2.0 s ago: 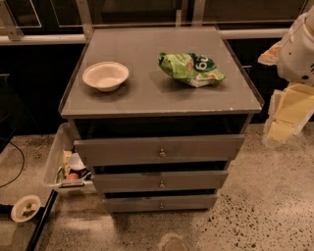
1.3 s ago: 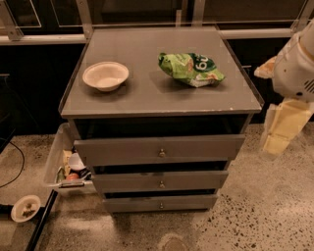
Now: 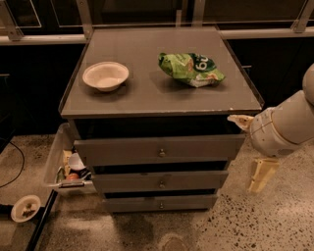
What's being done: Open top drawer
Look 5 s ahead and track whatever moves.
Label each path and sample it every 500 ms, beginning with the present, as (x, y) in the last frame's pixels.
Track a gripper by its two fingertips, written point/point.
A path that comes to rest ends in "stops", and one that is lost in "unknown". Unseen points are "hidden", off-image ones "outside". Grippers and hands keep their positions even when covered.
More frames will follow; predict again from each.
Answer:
gray wooden drawer with knob: (159, 120) (159, 120) (159, 120) (159, 120) (159, 120) (159, 120) (159, 120) (159, 120) (159, 120) (159, 123) (159, 127)
robot gripper: (228, 118)/(253, 192) (224, 119)/(249, 190) (214, 120)/(238, 185) (212, 122)/(232, 184) (209, 125)/(225, 183) (206, 126)/(219, 183) (203, 128)/(214, 181) (202, 127)/(211, 176) (200, 129)/(207, 171) (200, 135)/(204, 158) (201, 139)/(203, 156)

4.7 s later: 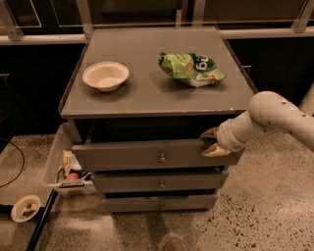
gray wooden drawer with knob: (159, 125) (159, 128) (159, 131) (160, 135) (160, 138) (160, 142) (160, 145) (160, 146) (160, 146) (161, 149) (161, 159)
robot gripper: (200, 137)/(203, 154) (201, 141)/(204, 157) (202, 144)/(205, 161) (204, 149)/(208, 164) (209, 153)/(212, 167) (213, 158)/(216, 170) (215, 162)/(219, 174) (216, 159)/(223, 184) (215, 143)/(235, 201) (214, 157)/(232, 208) (218, 173)/(228, 204)

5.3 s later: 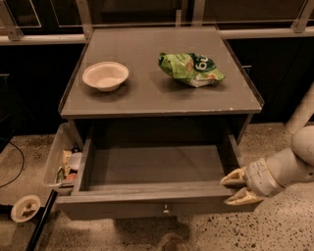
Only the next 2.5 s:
robot gripper: (221, 183)/(225, 202) (220, 184)/(229, 209) (218, 178)/(233, 215) (219, 159)/(247, 223) (221, 138)/(252, 207) (222, 122)/(256, 193)

